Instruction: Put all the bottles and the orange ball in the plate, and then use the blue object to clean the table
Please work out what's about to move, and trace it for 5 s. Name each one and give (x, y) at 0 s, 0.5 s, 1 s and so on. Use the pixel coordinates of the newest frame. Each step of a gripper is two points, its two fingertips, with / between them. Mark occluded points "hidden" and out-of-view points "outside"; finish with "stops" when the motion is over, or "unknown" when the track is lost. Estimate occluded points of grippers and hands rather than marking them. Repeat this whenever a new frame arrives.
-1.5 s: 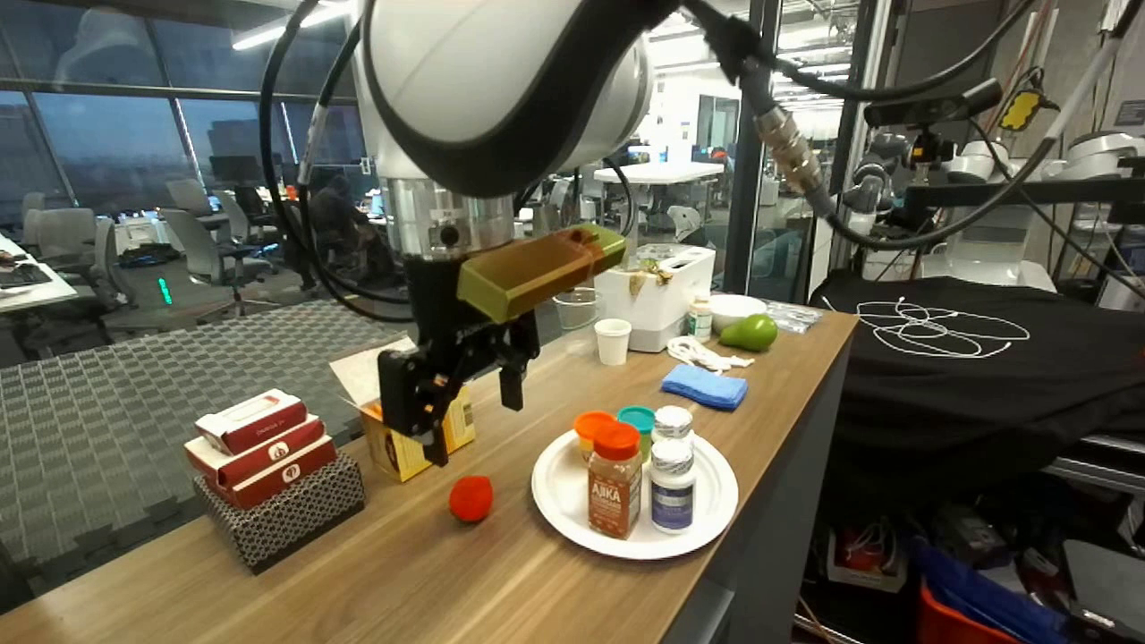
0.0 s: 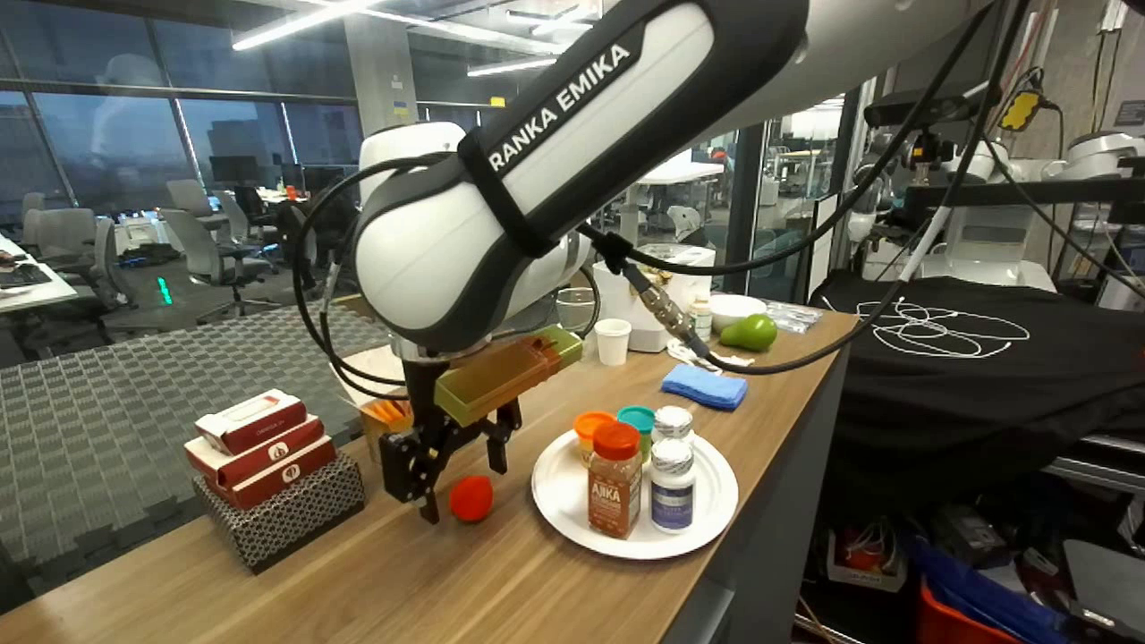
orange ball: (470, 499) (476, 477) (482, 456) (515, 454) (560, 465) (581, 473) stops
gripper: (497, 472)/(433, 518) (493, 490)/(457, 517) (495, 469)/(459, 492) (535, 445)/(502, 466) (576, 457)/(544, 479) (601, 423)/(552, 455) (576, 315)/(513, 341) (671, 219)/(621, 236) (748, 230)/(704, 246) (753, 234)/(710, 251) (761, 250)/(734, 274)

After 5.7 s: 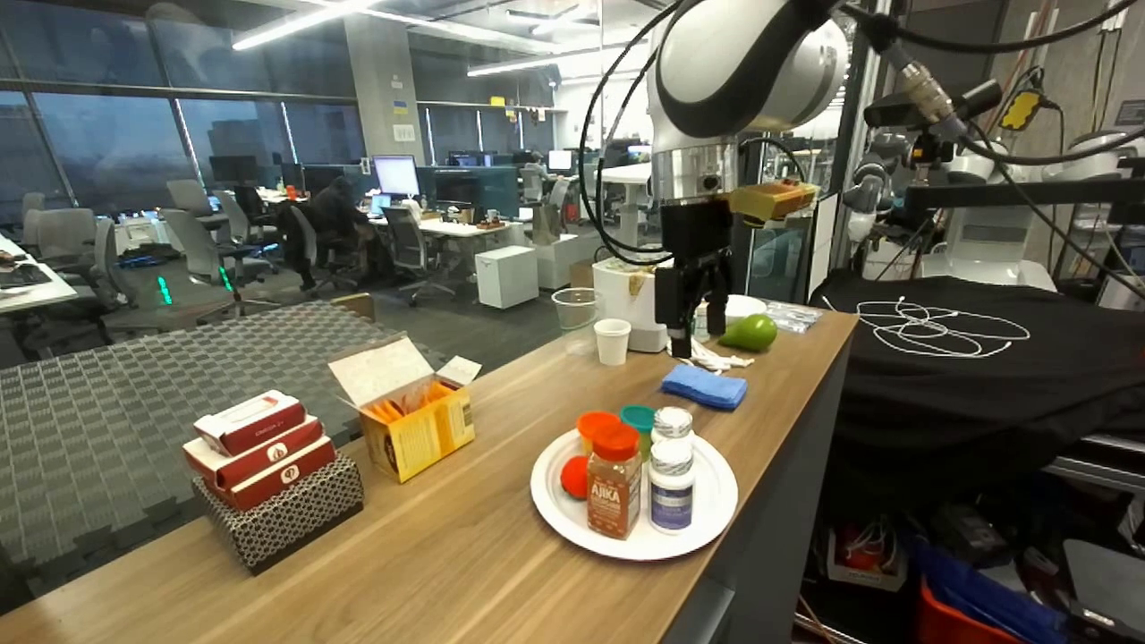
gripper: (716, 334)/(684, 356) (725, 357)/(692, 377) (725, 377)/(705, 383) (706, 366)/(706, 366) (704, 370)/(704, 370) (710, 380)/(709, 380) (708, 382)/(707, 382) (679, 378)/(679, 378) (681, 376)/(680, 376) (697, 384)/(696, 384) (697, 386)/(697, 386)

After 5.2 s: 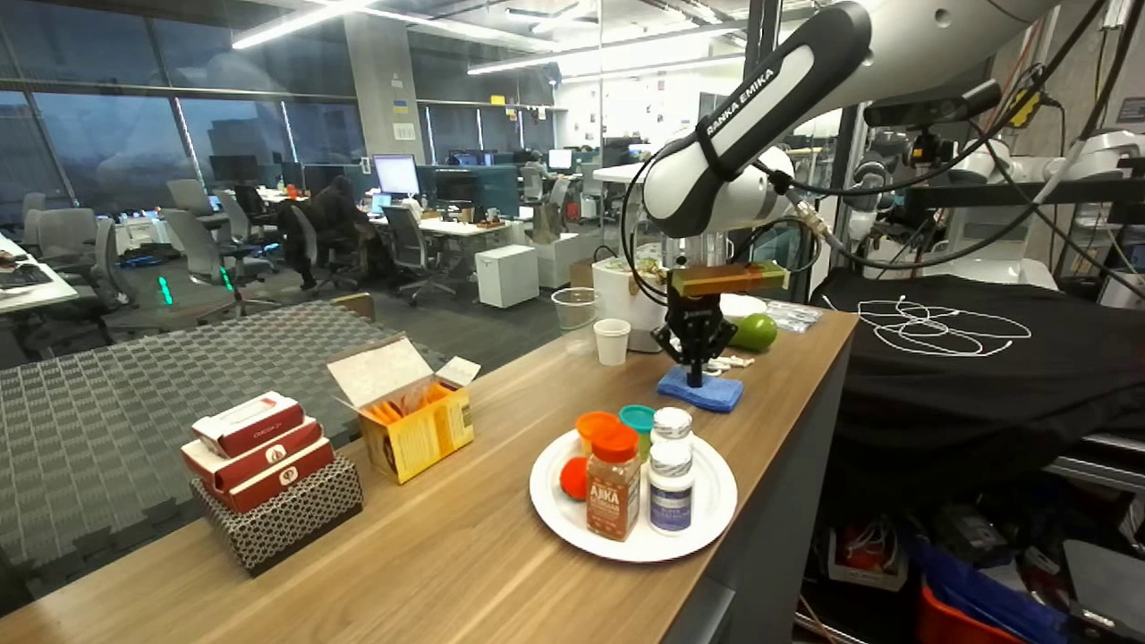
folded blue cloth: (699, 388) (678, 392) (644, 395) (634, 395) (661, 398) (686, 402) (681, 399) (673, 399) stops
gripper: (696, 387)/(695, 387) (673, 390)/(672, 390) (640, 393)/(640, 394) (630, 395)/(629, 395) (655, 397)/(654, 397) (686, 402)/(686, 402) (679, 398)/(679, 398) (639, 385)/(638, 385) (640, 362)/(623, 365) (660, 343)/(629, 349) (672, 349)/(621, 361)

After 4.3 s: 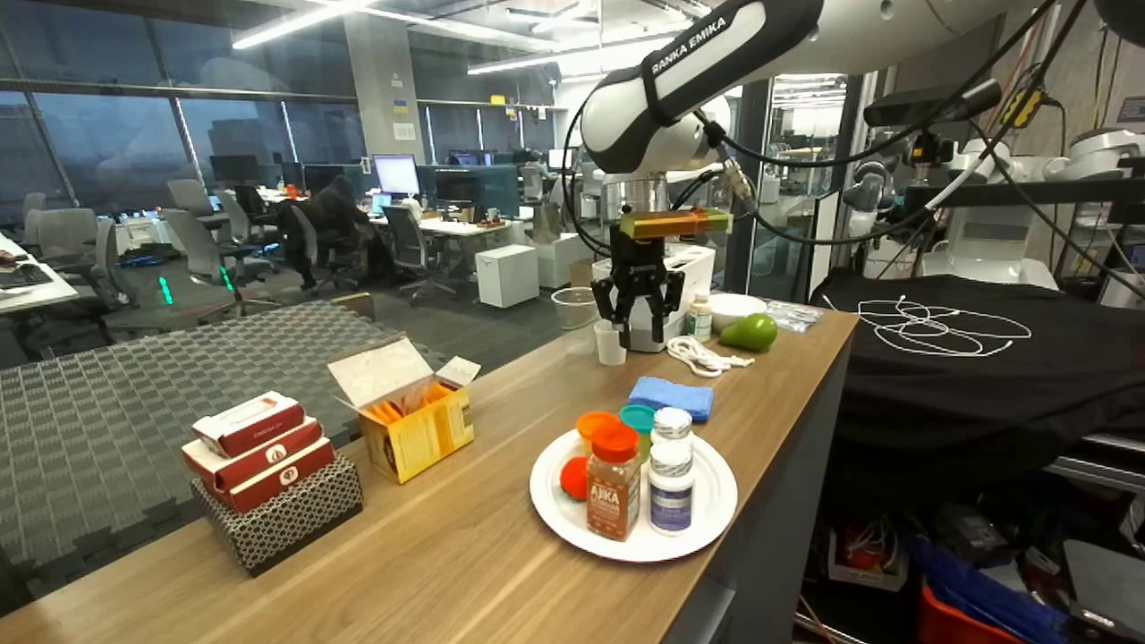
gripper: (658, 342)/(627, 348) (668, 345)/(625, 354) (673, 364)/(623, 377) (696, 368)/(645, 380) (729, 367)/(675, 376) (713, 382)/(688, 386) (716, 403)/(712, 403) (735, 388)/(694, 392) (740, 385)/(675, 386) (737, 402)/(670, 398) (733, 406)/(669, 398)

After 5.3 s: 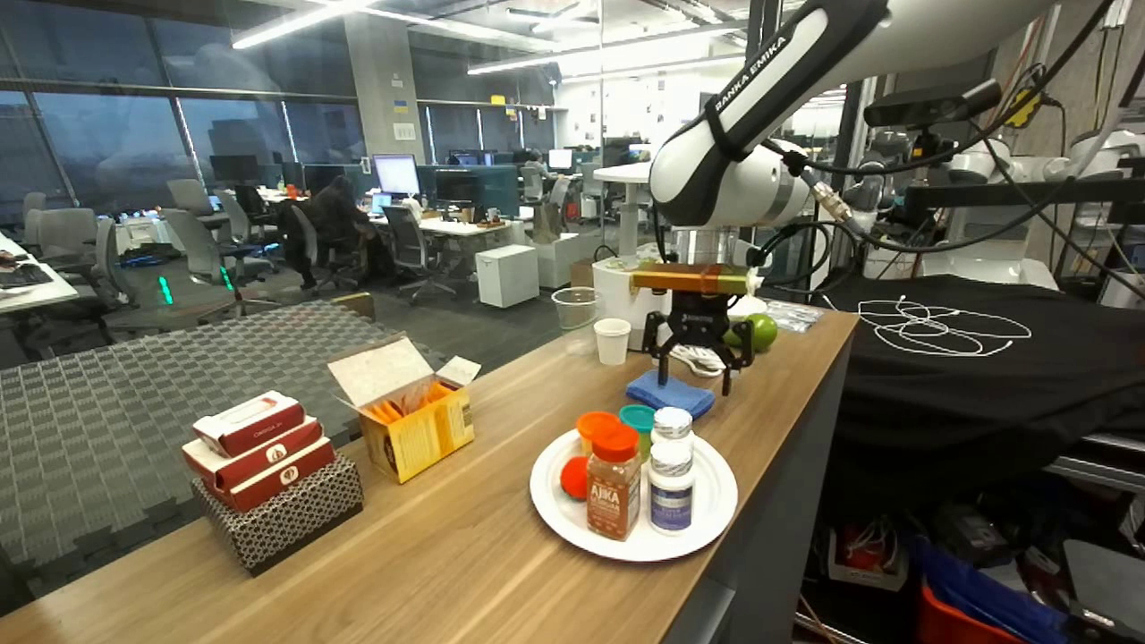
folded blue cloth: (671, 395) (671, 395) (667, 395) (642, 392) (616, 390) (605, 392) stops
gripper: (725, 395)/(666, 385) (700, 395)/(675, 390) (680, 390)/(679, 390) (652, 388)/(651, 388) (621, 384)/(620, 384) (597, 388)/(596, 388) (579, 395)/(578, 395) (544, 416)/(543, 416) (516, 431)/(515, 431) (503, 401)/(502, 401) (555, 318)/(554, 319)

